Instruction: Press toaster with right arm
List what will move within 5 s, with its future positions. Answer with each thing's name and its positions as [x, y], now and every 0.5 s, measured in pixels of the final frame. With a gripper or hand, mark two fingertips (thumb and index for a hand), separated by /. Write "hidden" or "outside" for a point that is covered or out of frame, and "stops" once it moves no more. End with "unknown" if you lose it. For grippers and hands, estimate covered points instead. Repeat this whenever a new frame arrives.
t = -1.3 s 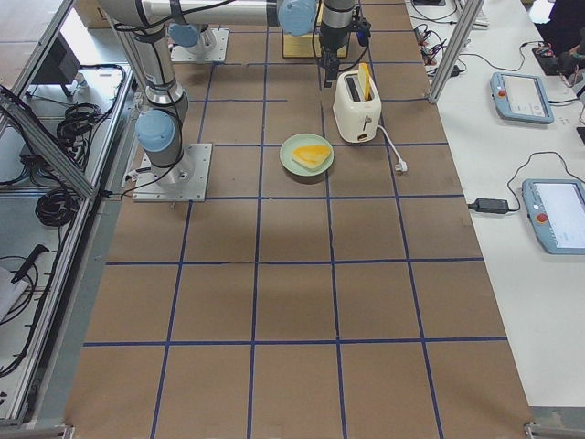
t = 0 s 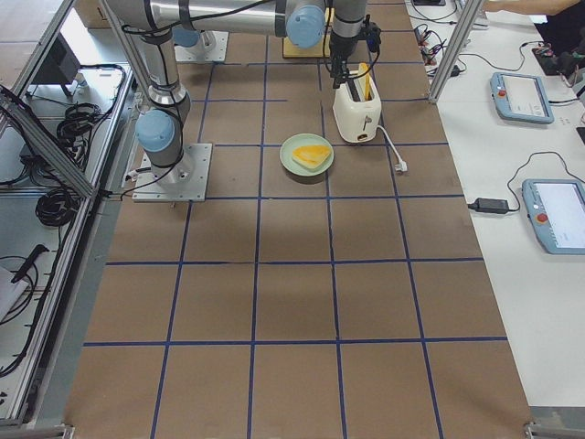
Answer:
robot gripper: [335, 88]/[337, 87] [358, 104]/[362, 104] [366, 114]/[370, 114] [372, 124]/[375, 124] [371, 125]/[374, 125] stops
human hand: outside [505, 14]/[500, 6] [506, 16]/[501, 13] [508, 18]/[503, 21] [513, 17]/[507, 20] stops

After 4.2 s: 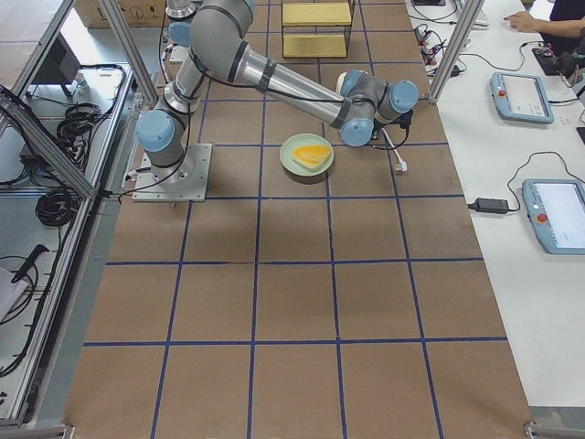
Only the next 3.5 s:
robot gripper: [368, 133]/[371, 133] [369, 129]/[372, 129] [369, 126]/[372, 126] [372, 121]/[375, 120] [381, 106]/[384, 105] [349, 86]/[352, 85] [327, 75]/[330, 74] [319, 78]/[323, 78]
human hand: [512, 17]/[504, 18] [514, 17]/[506, 18] [515, 16]/[509, 18] [516, 16]/[511, 18] outside outside outside [569, 33]/[563, 37]

